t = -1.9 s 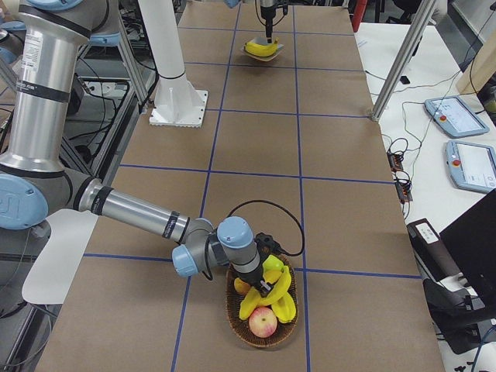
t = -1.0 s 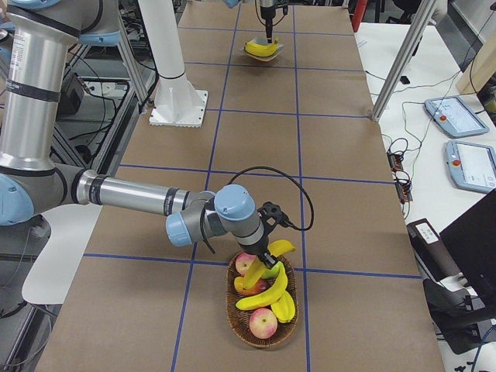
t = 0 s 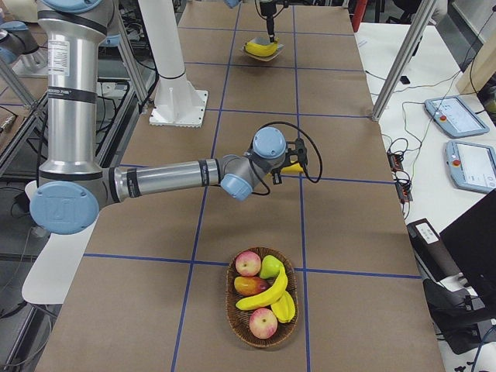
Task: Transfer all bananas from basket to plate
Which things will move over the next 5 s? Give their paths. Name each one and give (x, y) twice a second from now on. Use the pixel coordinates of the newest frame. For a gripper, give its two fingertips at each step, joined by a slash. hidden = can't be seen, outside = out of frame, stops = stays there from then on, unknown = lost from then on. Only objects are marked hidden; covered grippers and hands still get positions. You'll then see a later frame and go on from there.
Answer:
yellow banana: (283, 168) (282, 119) (276, 93) (266, 83) (262, 76) (260, 71) (258, 67) (257, 64) (257, 60) (260, 55) (262, 49)
robot's left gripper: (273, 40)/(272, 45) (278, 45)/(277, 49) (275, 55)/(271, 57) (267, 63)/(261, 61) (258, 68)/(250, 65) (255, 70)/(247, 67) (254, 71)/(246, 68) (253, 72)/(246, 70) (251, 73)/(248, 72) (253, 76)/(250, 75) (259, 67)/(257, 70)
robot's right gripper: (275, 164)/(277, 174) (282, 109)/(281, 119) (274, 86)/(273, 95) (267, 78)/(267, 87) (263, 71)/(263, 80) (261, 67)/(261, 76) (260, 61)/(260, 71) (259, 59)/(259, 68) (259, 57)/(259, 68) (259, 53)/(259, 74) (264, 63)/(263, 83)

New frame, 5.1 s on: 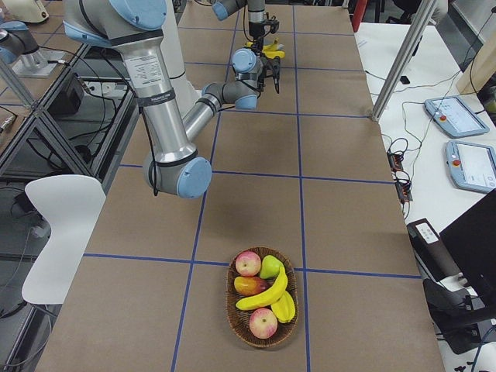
robot's left gripper: (259, 63)/(257, 66) (260, 49)/(258, 54) (256, 44)/(254, 50) (258, 45)/(255, 51) (259, 44)/(256, 50) (258, 44)/(255, 50) (257, 45)/(254, 51) (255, 46)/(252, 52) (258, 41)/(250, 55) (260, 40)/(253, 54) (260, 45)/(254, 58)
robot's right gripper: (264, 65)/(264, 85) (264, 71)/(263, 91) (262, 73)/(261, 92) (261, 74)/(260, 93) (260, 74)/(259, 94) (259, 74)/(258, 94) (259, 74)/(258, 93) (259, 74)/(258, 93) (259, 74)/(258, 93) (259, 81)/(258, 101) (268, 109)/(267, 129)

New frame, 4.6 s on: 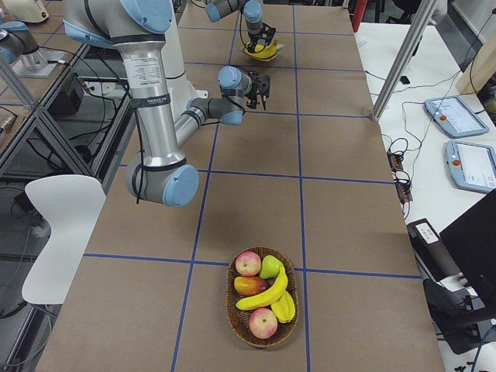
yellow banana: (268, 294) (268, 294) (268, 294) (268, 294) (268, 294) (268, 294) (268, 294) (268, 292) (266, 288) (265, 284) (268, 275)
robot's left gripper: (260, 41)/(253, 54) (260, 45)/(254, 58) (260, 47)/(254, 60) (260, 48)/(254, 61) (260, 51)/(255, 64) (261, 54)/(256, 66) stops
robot's right gripper: (260, 84)/(258, 103) (269, 112)/(268, 132) (279, 152)/(281, 174) (291, 211)/(299, 235) (282, 260)/(296, 283) (270, 279)/(286, 298) (274, 279)/(291, 297) (273, 279)/(289, 295) (272, 281)/(286, 295) (277, 276)/(286, 284) (279, 268)/(287, 277)

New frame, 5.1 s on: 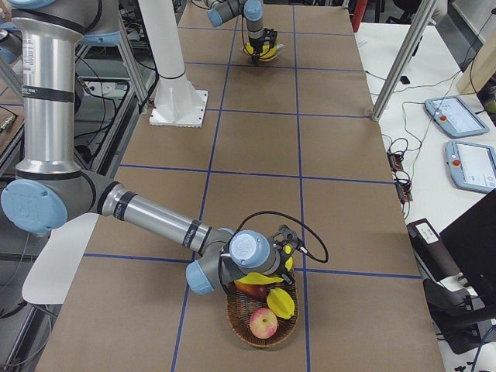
yellow banana: (268, 274) (282, 233) (296, 193) (292, 156) (283, 122) (271, 102) (263, 92) (259, 85) (256, 80) (254, 77) (254, 73)
robot's left gripper: (261, 56)/(257, 68) (261, 56)/(257, 68) (266, 57)/(263, 68) (271, 61)/(267, 70) (273, 70)/(268, 75) (265, 77)/(258, 78) (256, 79)/(249, 79) (251, 82)/(245, 82) (250, 83)/(244, 83) (251, 85)/(245, 85) (249, 87)/(246, 87)
robot's right gripper: (279, 266)/(287, 275) (287, 241)/(293, 252) (300, 194)/(302, 204) (303, 153)/(304, 162) (292, 125)/(293, 132) (279, 104)/(280, 112) (270, 92)/(272, 100) (267, 85)/(270, 92) (263, 80)/(266, 88) (261, 76)/(265, 83) (261, 75)/(264, 84)

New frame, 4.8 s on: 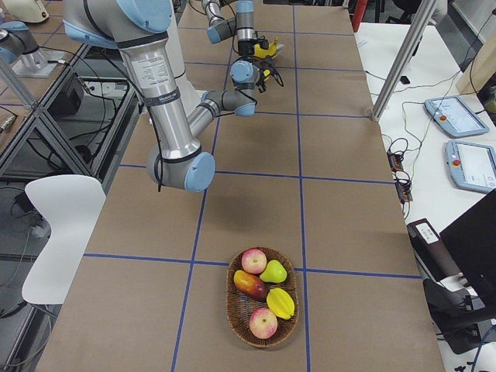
yellow banana: (253, 75) (256, 69) (258, 63) (263, 50) (272, 29) (271, 28) (269, 31) (266, 34) (264, 37) (263, 39) (261, 42)
robot's left gripper: (249, 86)/(246, 86) (249, 87)/(247, 87) (252, 79)/(251, 81) (261, 56)/(261, 59) (269, 34)/(269, 37) (270, 33)/(270, 36) (268, 35)/(268, 39) (263, 40)/(263, 44) (259, 41)/(258, 45) stops
robot's right gripper: (261, 76)/(264, 83) (259, 70)/(265, 86) (258, 80)/(265, 98) (262, 103)/(268, 121) (269, 119)/(274, 137) (271, 122)/(275, 141) stops

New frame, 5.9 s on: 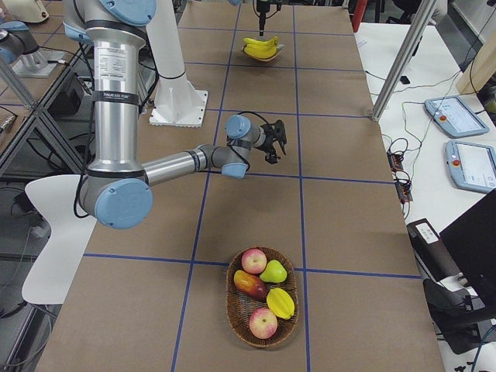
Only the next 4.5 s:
robot's left gripper: (262, 32)/(261, 39) (273, 20)/(270, 27) (281, 11)/(278, 19) (281, 10)/(279, 18) (281, 9)/(280, 15) (278, 9)/(276, 15) (278, 8)/(276, 14) (278, 4)/(277, 12) stops
robot's right gripper: (276, 139)/(279, 158) (285, 167)/(289, 188) (288, 189)/(295, 211) (279, 203)/(285, 226) (272, 207)/(277, 231) (269, 204)/(274, 228) (269, 205)/(274, 229) (268, 206)/(273, 231) (267, 207)/(272, 231) (264, 209)/(268, 234)

